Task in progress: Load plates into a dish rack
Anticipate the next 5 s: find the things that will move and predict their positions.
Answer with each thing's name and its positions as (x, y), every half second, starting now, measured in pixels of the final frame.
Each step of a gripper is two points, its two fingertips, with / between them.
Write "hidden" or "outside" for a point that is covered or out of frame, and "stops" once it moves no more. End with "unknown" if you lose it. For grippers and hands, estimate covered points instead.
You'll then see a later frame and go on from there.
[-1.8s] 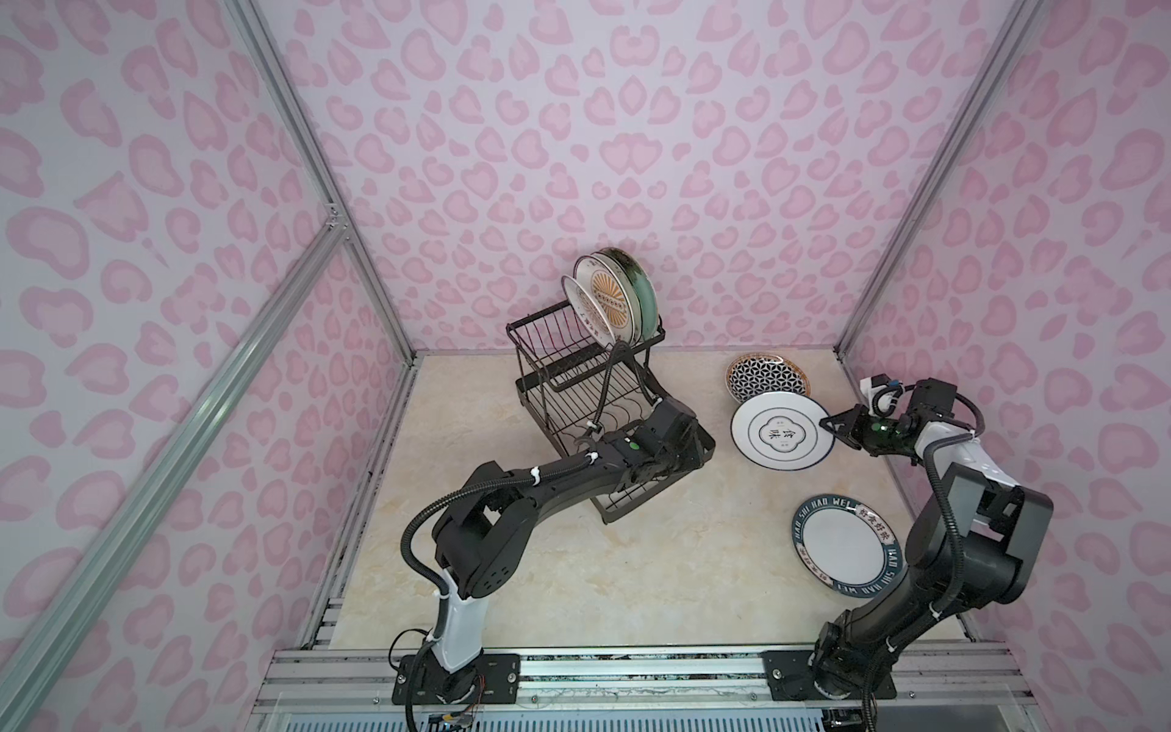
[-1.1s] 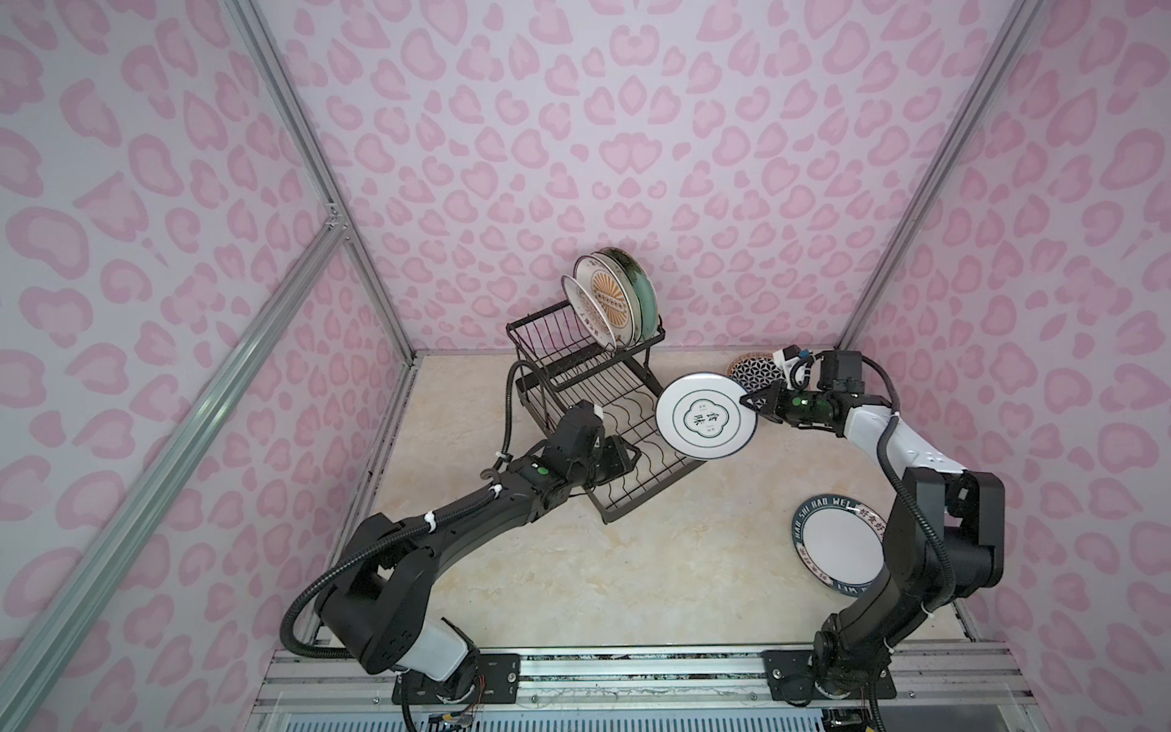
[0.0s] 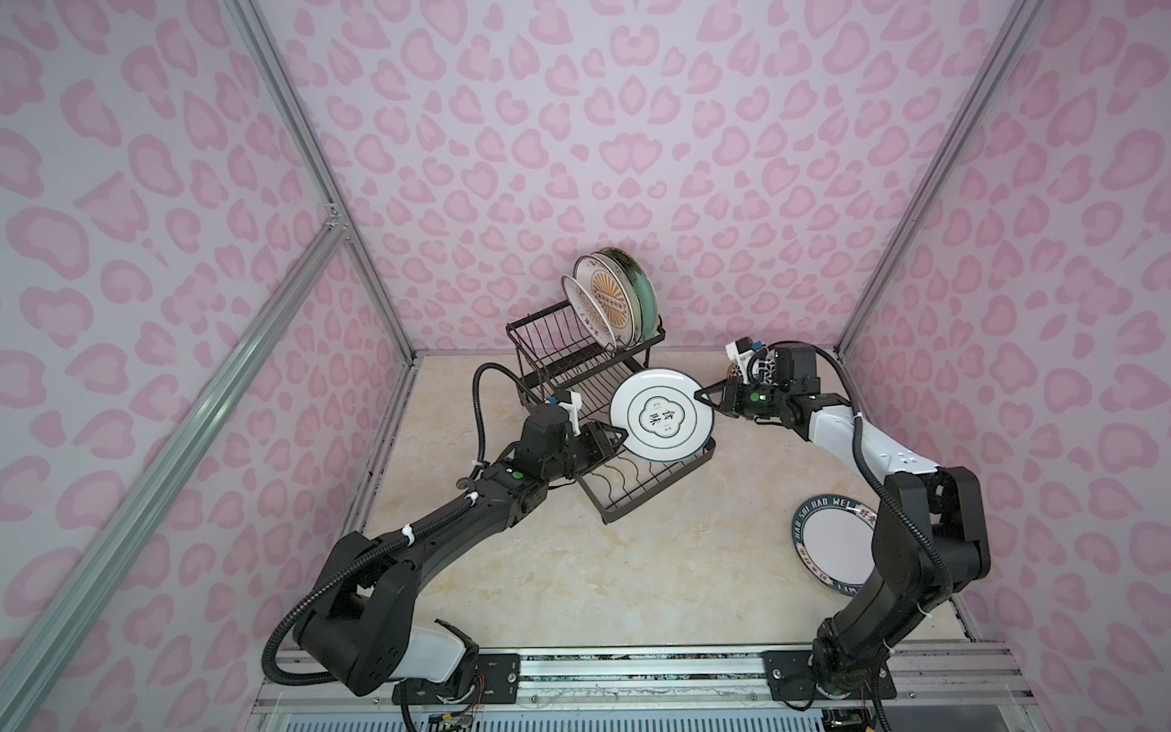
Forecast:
white plate with thin dark rim: (662, 414) (650, 416) (640, 417) (637, 415) (636, 415) (634, 415) (633, 413) (643, 414) (662, 428) (669, 427) (664, 404)
robot's left gripper: (616, 442)/(627, 433) (615, 439)/(624, 432) (615, 435)/(621, 431) (615, 431)/(617, 429) (612, 429)/(614, 428) (611, 429)/(612, 427) (612, 427)/(614, 425) (602, 434)/(612, 427) (584, 439)/(596, 432) (563, 445)/(578, 439) (551, 448)/(567, 441)
robot's right gripper: (695, 395)/(696, 396) (687, 399)/(688, 399) (674, 399)/(675, 399) (670, 398)/(672, 399) (664, 400)/(669, 404) (656, 413)/(659, 415) (658, 410)/(659, 411) (667, 406)/(667, 407) (688, 432)/(689, 433) (706, 432)/(707, 432) (709, 412)/(711, 412)

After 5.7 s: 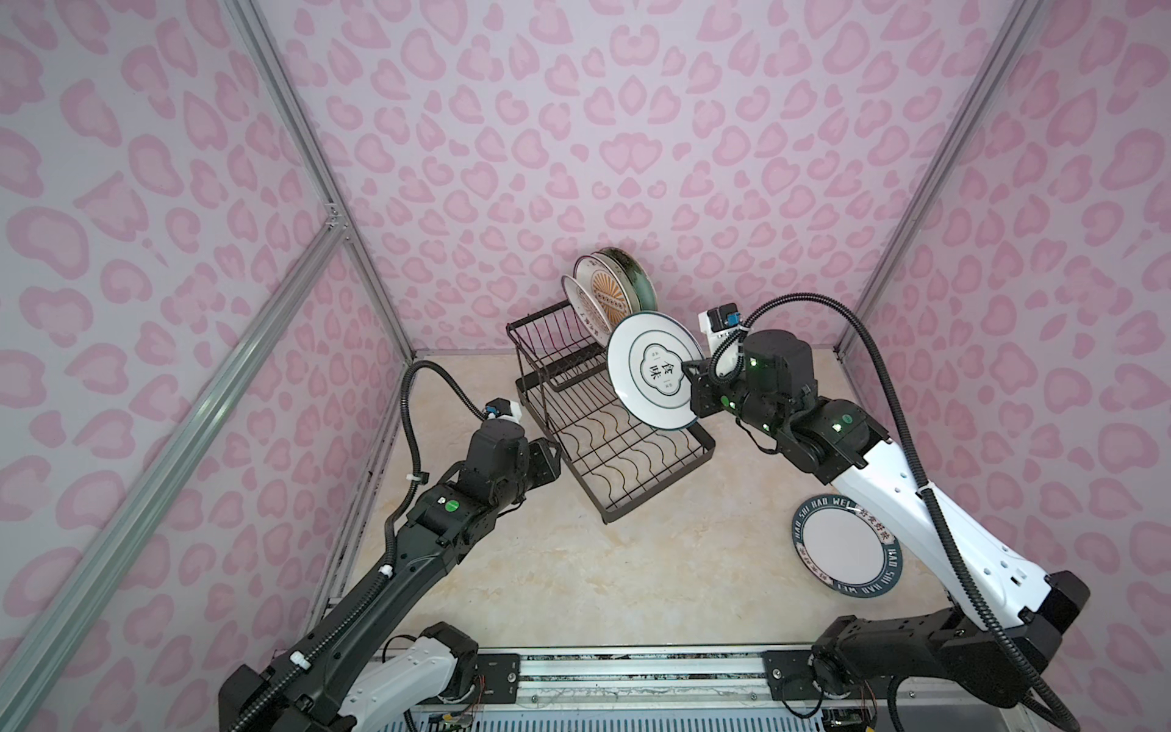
white plate with thin dark rim: (657, 370) (622, 332) (578, 317) (554, 316) (563, 313) (569, 313) (570, 316) stops
robot's left gripper: (544, 453)/(560, 446) (539, 456)/(555, 449) (525, 461)/(542, 454) stops
robot's right gripper: (684, 366)/(686, 365) (648, 327)/(650, 325) (599, 310)/(601, 308) (569, 297)/(571, 295) (580, 295)/(582, 294) (584, 298)/(586, 296) (585, 302)/(587, 301) (586, 304)/(588, 303) (589, 308)/(591, 307) (586, 314)/(597, 308) (585, 306)/(604, 297)

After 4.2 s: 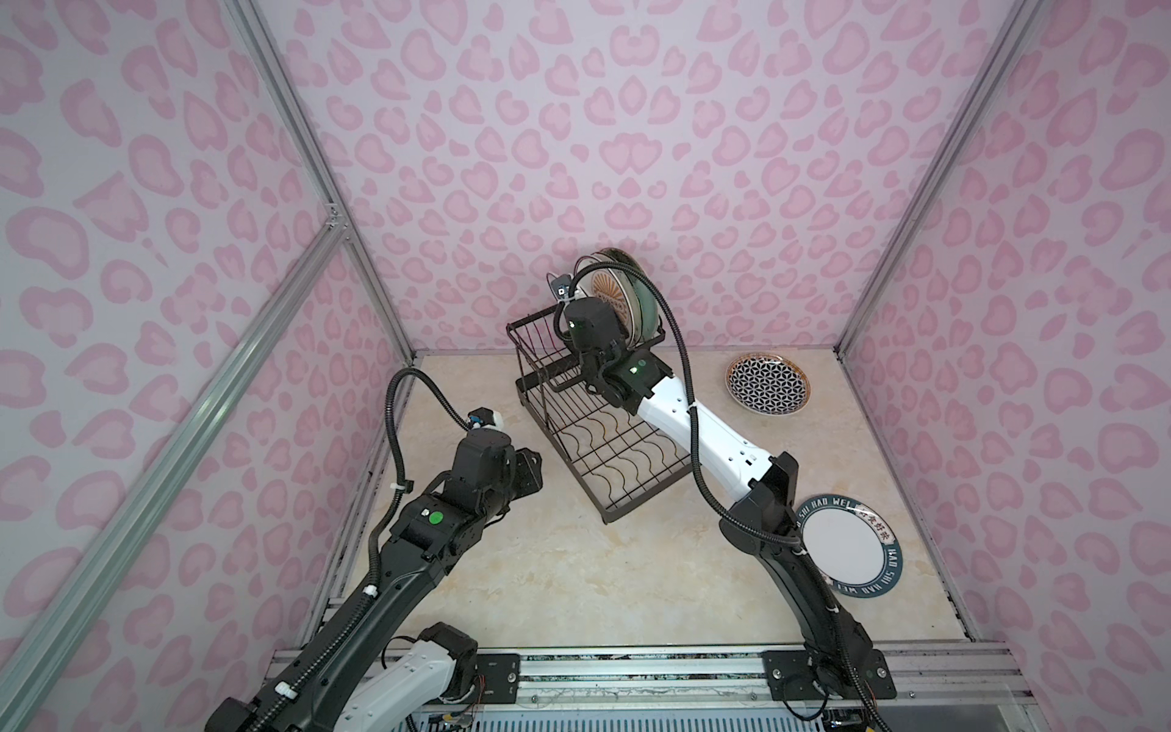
robot's left gripper: (522, 463)/(539, 456) (522, 462)/(539, 456) (523, 461)/(540, 455) (522, 460)/(539, 454) (521, 460)/(539, 454) (541, 468)/(557, 462) (613, 468)/(629, 464) (633, 466)/(647, 463) stops
robot's right gripper: (590, 310)/(592, 308) (584, 315)/(601, 306) (583, 305)/(603, 295) (587, 298)/(610, 287) (632, 295)/(656, 287) (725, 336)/(748, 335) (813, 426)/(832, 434) (874, 505)/(889, 520) (887, 542)/(902, 565) (879, 551)/(892, 578) (899, 548)/(914, 578)

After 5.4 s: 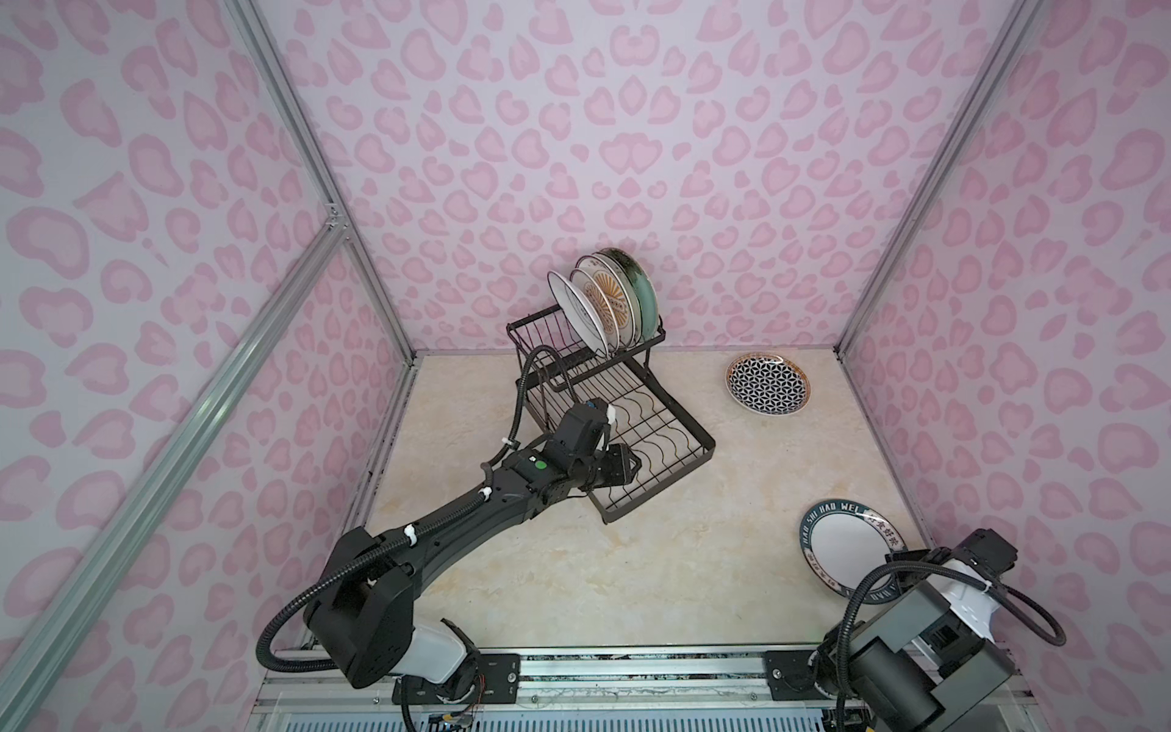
plate with teal lettered rim: (854, 551) (836, 533) (798, 503) (777, 488) (774, 485) (770, 484) (773, 479) (777, 464) (744, 443) (691, 430) (651, 428)
robot's left gripper: (627, 466)/(642, 464) (625, 470)/(640, 468) (629, 475)/(642, 473) (636, 477)/(649, 473) (648, 469)/(661, 466) (651, 465)/(664, 462) (652, 458)/(667, 454) (641, 450)/(658, 445) (617, 447)/(633, 441) (605, 444)/(620, 437) (604, 443)/(618, 437)
robot's right gripper: (893, 567)/(903, 599) (874, 541)/(883, 566) (819, 519)/(833, 540) (802, 506)/(812, 522) (803, 510)/(809, 519) (800, 512)/(801, 513) (813, 502)/(814, 503) (823, 484)/(823, 485) (789, 451)/(789, 451) (725, 436)/(726, 437) (694, 434)/(695, 435)

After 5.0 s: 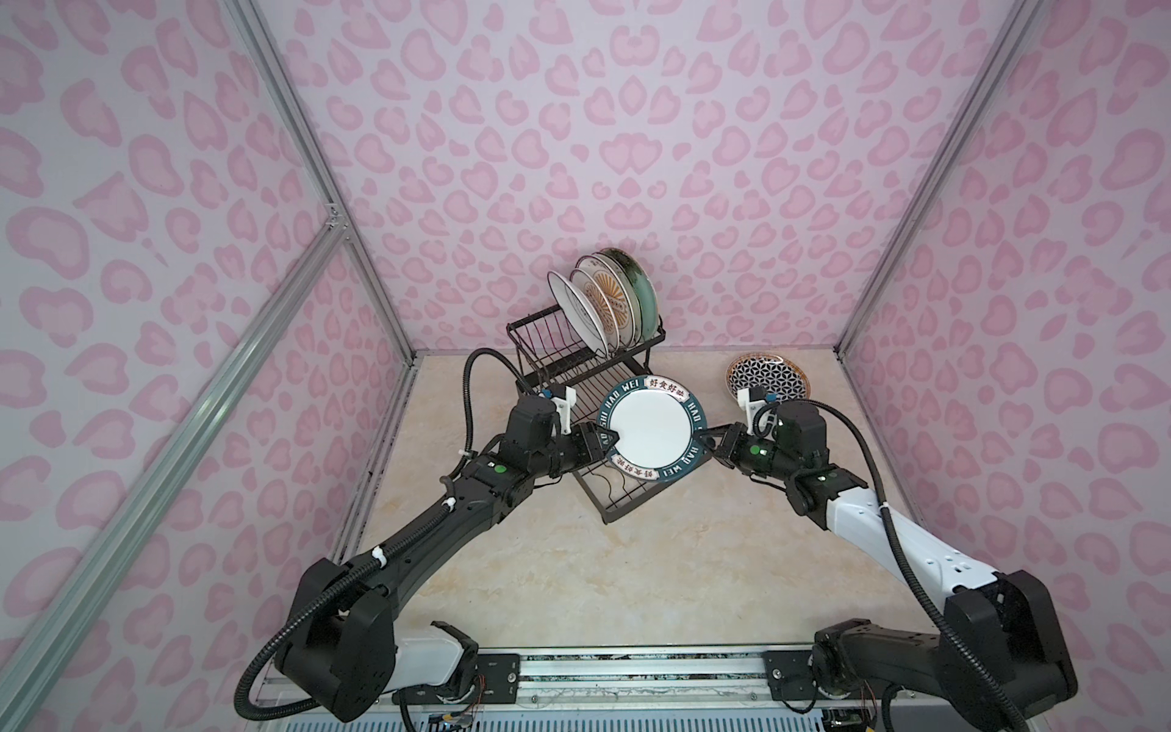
plate with teal lettered rim: (651, 428) (631, 430) (631, 425) (629, 426) (623, 425) (614, 417) (613, 413) (611, 411) (616, 410) (629, 402) (625, 366)
robot's left gripper: (604, 443)/(618, 437) (603, 440)/(614, 435) (606, 435)/(608, 434) (603, 435)/(605, 434) (596, 435)/(598, 434) (591, 428)/(593, 427) (590, 428)/(591, 427) (588, 427)/(590, 425) (583, 428)/(595, 420) (561, 432)/(574, 424) (511, 457)/(528, 444)
robot's right gripper: (694, 434)/(695, 435) (673, 435)/(673, 436) (671, 433)/(672, 433) (665, 430)/(670, 436) (662, 434)/(667, 441) (653, 418)/(658, 426) (631, 419)/(634, 424) (631, 418)/(632, 419) (636, 417)/(637, 418) (650, 413)/(651, 415) (649, 373)/(651, 373)

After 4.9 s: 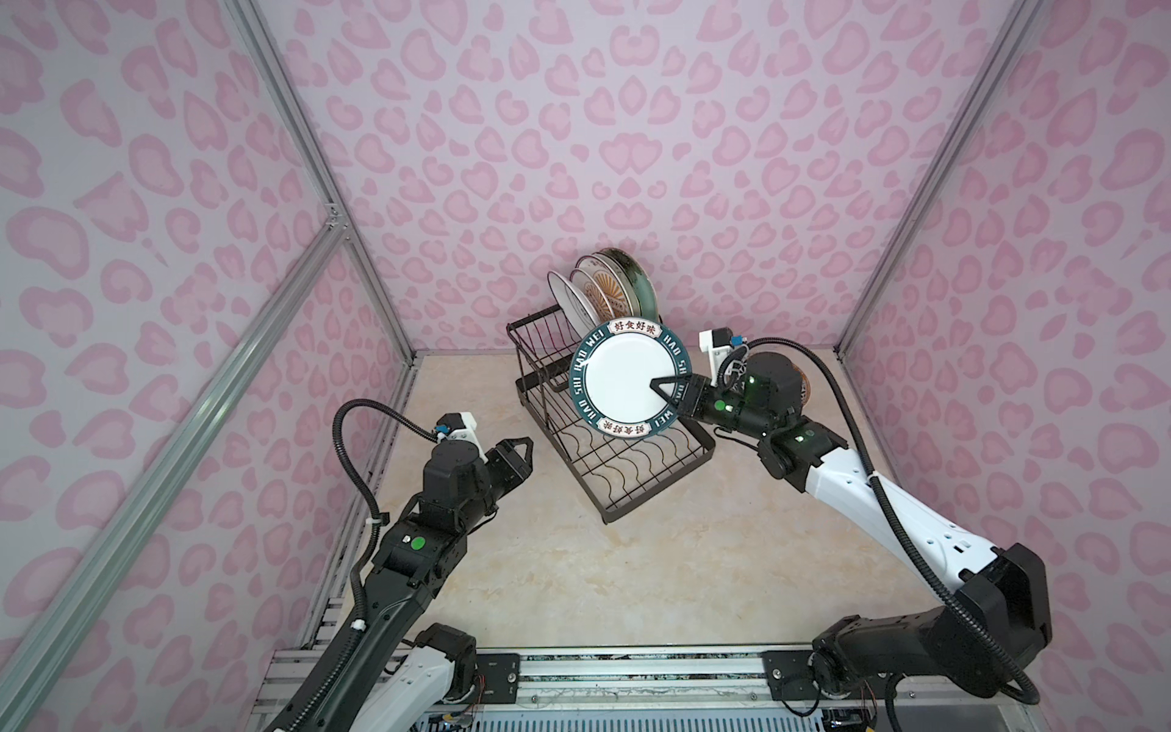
plate with teal lettered rim: (629, 377) (606, 320) (573, 296) (556, 296) (552, 304) (551, 307) (556, 306) (562, 302) (562, 307) (557, 316) (560, 320)
robot's right gripper: (652, 383)/(654, 384) (630, 327)/(632, 327) (597, 296)/(600, 295) (576, 295)/(579, 294) (572, 302)/(575, 300) (572, 303)/(575, 301) (577, 301)/(580, 299) (581, 298)/(585, 296) (582, 302)/(585, 300) (577, 309)/(580, 307) (577, 315)/(579, 313)

